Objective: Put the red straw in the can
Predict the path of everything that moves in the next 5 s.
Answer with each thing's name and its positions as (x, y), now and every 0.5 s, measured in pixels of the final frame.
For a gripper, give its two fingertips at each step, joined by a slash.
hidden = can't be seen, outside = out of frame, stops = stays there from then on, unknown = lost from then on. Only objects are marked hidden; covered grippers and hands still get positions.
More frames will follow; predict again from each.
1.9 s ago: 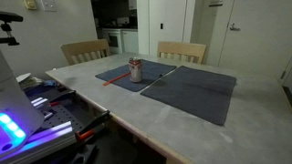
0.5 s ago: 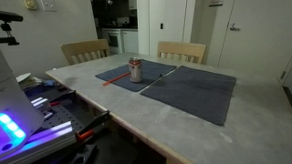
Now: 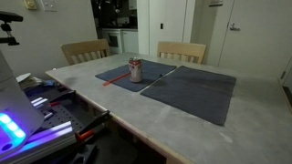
gripper: (116, 18)/(103, 16) (121, 28)/(109, 25) (121, 41)/(110, 37) (121, 50)/(111, 46) (124, 57)/(114, 53) (125, 57)/(115, 53) (131, 60)/(120, 57) (133, 66)/(122, 62) (135, 70)/(125, 66) (136, 73)/(126, 69) (135, 73)/(130, 71)

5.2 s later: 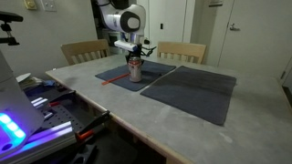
red straw: (120, 77) (121, 78) (120, 73) (119, 68) (118, 62) (119, 53) (121, 44) (121, 38) (120, 32) (123, 31) (126, 30)
gripper: (135, 73)/(132, 72) (134, 73)/(133, 73) (134, 73)/(134, 72) (133, 68)/(132, 68) (133, 59)/(132, 59) (135, 49)/(134, 49) (138, 39)/(137, 39) (139, 31)/(138, 30) (135, 20)/(134, 20) (132, 19)/(131, 19) (138, 8)/(136, 8)

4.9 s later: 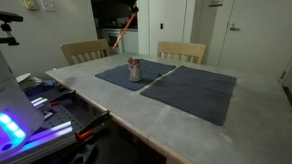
red straw: (125, 30) (129, 31) (134, 32) (137, 33) (138, 34) (139, 32) (141, 30) (143, 31) (144, 34) (142, 38) (141, 41)
gripper: (136, 11)/(135, 11) (142, 3)/(141, 3) (144, 8)/(143, 8) (146, 15)/(146, 15) (147, 15)/(146, 15) (147, 13)/(146, 13) (148, 10)/(147, 10) (151, 11)/(150, 11) (153, 14)/(152, 14) (152, 17)/(151, 17) (151, 21)/(150, 21)

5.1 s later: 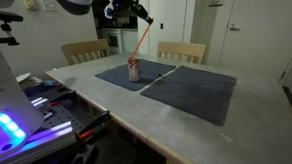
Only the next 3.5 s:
red straw: (141, 42) (142, 43) (137, 47) (136, 50) (131, 55) (129, 57) stops
gripper: (151, 22)/(150, 22) (152, 24)/(151, 24) (148, 28)/(147, 28) (147, 30)/(145, 29) (147, 29)/(142, 27) (148, 28)/(142, 26) (147, 24)/(141, 23) (136, 34)/(130, 32)

